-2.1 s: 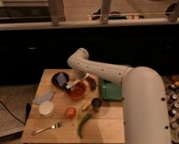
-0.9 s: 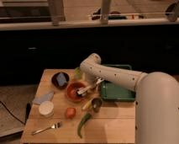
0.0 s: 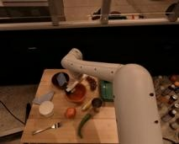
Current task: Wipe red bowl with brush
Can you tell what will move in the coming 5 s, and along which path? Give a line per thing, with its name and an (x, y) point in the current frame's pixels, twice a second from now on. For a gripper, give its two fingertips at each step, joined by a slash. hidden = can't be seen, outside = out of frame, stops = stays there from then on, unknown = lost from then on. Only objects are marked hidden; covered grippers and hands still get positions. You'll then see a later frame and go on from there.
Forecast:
white dish brush with black bristles: (74, 85) (77, 90) (83, 90) (81, 86) (74, 85) (76, 88) (83, 90) (81, 88) (76, 88) (75, 90) (80, 90)
robot gripper: (78, 80)/(81, 82) (81, 84)/(84, 86) (87, 85)/(90, 87) (85, 80)/(87, 83) (78, 80)/(81, 82) (80, 83)/(82, 85) (87, 84)/(90, 86) (86, 82)/(88, 84) (80, 82)/(83, 85) (78, 84)/(81, 86) (84, 84)/(87, 86)

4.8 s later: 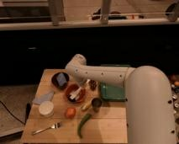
white dish brush with black bristles: (78, 92) (83, 87) (81, 87) (79, 87) (77, 88) (75, 90) (73, 90) stops
robot gripper: (81, 85)/(84, 87) (88, 82)/(90, 84) (85, 82)/(88, 84) (83, 82)/(86, 84) (81, 83)/(84, 85) (79, 84)/(81, 86) (77, 84)/(80, 86) stops

